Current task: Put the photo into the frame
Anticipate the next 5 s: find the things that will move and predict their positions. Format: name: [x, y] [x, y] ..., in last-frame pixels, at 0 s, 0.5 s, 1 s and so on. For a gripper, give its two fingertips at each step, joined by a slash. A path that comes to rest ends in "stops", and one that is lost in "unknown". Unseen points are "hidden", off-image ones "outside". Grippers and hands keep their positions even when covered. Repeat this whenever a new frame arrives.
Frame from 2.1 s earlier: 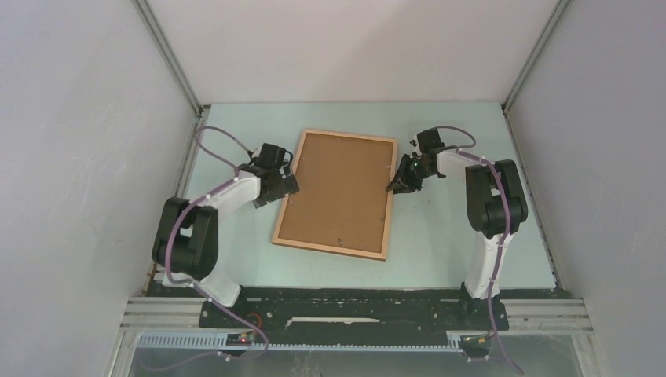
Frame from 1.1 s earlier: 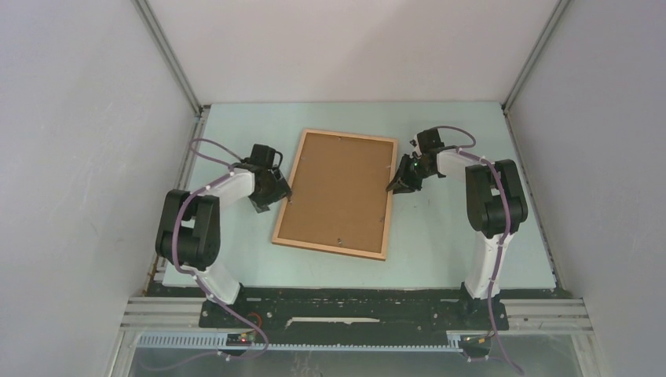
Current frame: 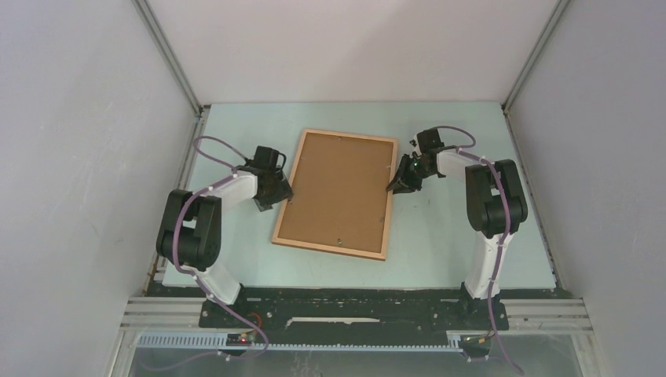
robot's left gripper: [271, 207]/[289, 198] [269, 207]/[290, 198] [275, 205]/[288, 200] [267, 208]/[288, 201] [260, 212]/[282, 204] [268, 217]/[286, 211] [272, 211]/[287, 206] [278, 208]/[286, 205] [262, 229]/[285, 219] [300, 253]/[318, 239] [305, 241]/[324, 229]

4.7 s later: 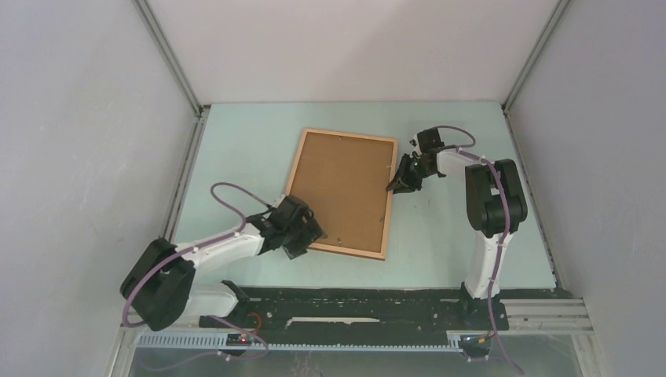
wooden picture frame: [340, 192] [349, 190] [348, 190] [359, 187] stops
robot's left gripper: [307, 249]/[325, 235] [295, 232]/[314, 220] [284, 214]/[304, 205] [290, 202]/[313, 195] [287, 195]/[311, 188] [287, 218]/[310, 210] [294, 204]/[316, 197] [295, 209]/[316, 204] [296, 212]/[315, 207] stops
robot's right gripper: [389, 190]/[392, 191] [390, 209]/[394, 210] [377, 223]/[382, 225] [349, 236]/[368, 235] [403, 145]/[422, 156] [418, 167]/[434, 173] [424, 172]/[430, 174] stops

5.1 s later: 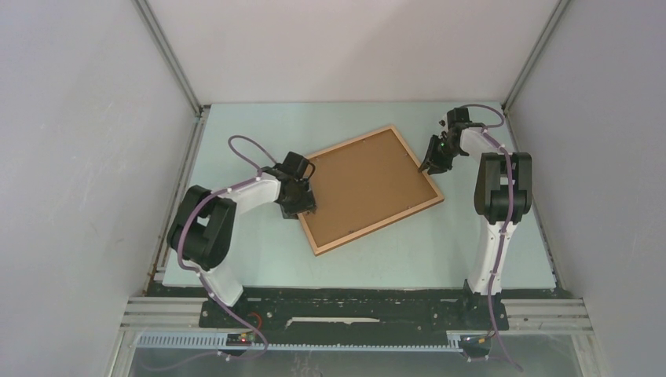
wooden picture frame: [359, 185] [358, 185] [358, 185] [357, 186] [354, 186] [354, 186] [351, 192] [344, 199] stops
robot's left gripper: [298, 216]/[313, 211] [298, 215]/[308, 211] [298, 214]/[305, 210] [296, 215]/[301, 211] [292, 213]/[295, 211] [279, 219]/[302, 206] [295, 204]/[316, 190] [273, 164]/[298, 152] [275, 226]/[297, 213] [276, 236]/[298, 222] [283, 239]/[302, 223]
robot's right gripper: [420, 171]/[426, 173] [420, 171]/[425, 173] [420, 171]/[425, 173] [419, 171]/[425, 173] [417, 172]/[422, 174] [417, 173]/[422, 175] [425, 199]/[430, 200] [392, 234]/[403, 235] [389, 190]/[407, 193] [373, 133]/[390, 134] [370, 159]/[385, 157]

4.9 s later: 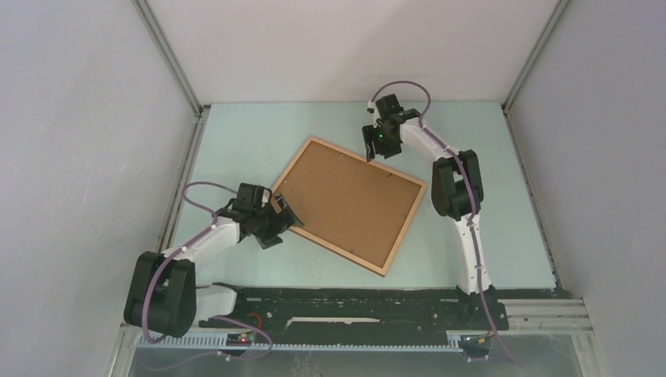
wooden picture frame: [344, 199] [344, 199] [344, 196] [339, 188] stops
robot's left gripper: [281, 241]/[301, 225] [285, 234]/[304, 218] [282, 221]/[303, 206] [281, 192]/[302, 178] [276, 185]/[297, 173] [275, 183]/[288, 177] [276, 182]/[287, 177] [273, 185]/[285, 179] [275, 185]/[284, 181] [277, 184]/[284, 180] [265, 178]/[285, 169]
robot's right gripper: [370, 159]/[386, 156] [370, 160]/[380, 159] [372, 165]/[383, 164] [383, 172]/[383, 172] [387, 173]/[387, 173] [387, 173]/[387, 173] [387, 173]/[387, 173] [387, 173]/[387, 173] [387, 173]/[387, 173] [387, 173]/[387, 173] [381, 172]/[398, 172]

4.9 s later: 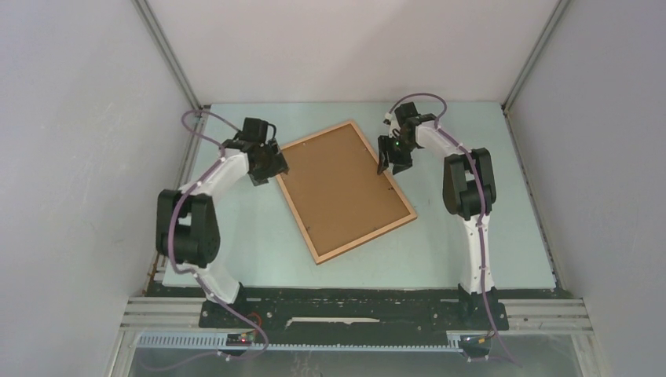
wooden picture frame: [338, 186] [338, 186] [338, 186] [338, 186] [338, 186] [338, 186] [338, 186] [344, 183] [353, 176] stops
robot's left gripper: [267, 181]/[285, 172] [248, 166]/[272, 158] [200, 178]/[227, 166] [190, 178]/[217, 164] [190, 178]/[217, 164] [190, 178]/[217, 164] [190, 178]/[217, 164] [190, 178]/[217, 164] [219, 181]/[245, 165] [297, 212]/[307, 195] [330, 210]/[341, 193]
robot's right gripper: [381, 173]/[394, 173] [397, 178]/[421, 175] [319, 235]/[339, 226] [300, 246]/[310, 240] [308, 243]/[312, 241] [308, 242]/[317, 237] [308, 241]/[314, 238] [313, 238]/[313, 238] [335, 213]/[335, 213] [343, 215]/[343, 215] [345, 222]/[345, 222]

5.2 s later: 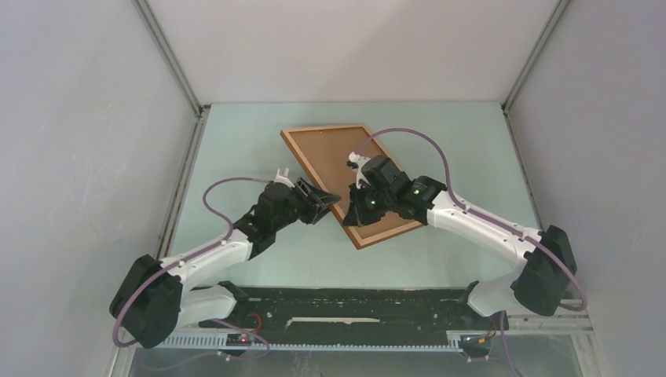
wooden picture frame: [357, 179] [342, 184] [318, 189] [307, 192] [310, 182] [317, 168] [311, 176] [305, 191] [333, 196] [369, 199] [390, 201]
robot's left gripper: [334, 205]/[339, 197] [322, 202]/[323, 200] [296, 203]/[297, 202] [288, 205]/[289, 203] [281, 204]/[287, 188] [229, 171]/[230, 146] [228, 176]/[234, 152] [235, 176]/[245, 153] [261, 179]/[279, 161] [265, 178]/[284, 163] [266, 178]/[285, 163]
robot's right gripper: [346, 223]/[346, 223] [346, 241]/[364, 224] [339, 269]/[351, 237] [316, 254]/[327, 230] [322, 231]/[326, 224] [372, 179]/[377, 174] [363, 184]/[365, 182] [364, 194]/[366, 195] [397, 206]/[399, 210] [439, 212]/[442, 218] [470, 216]/[473, 224]

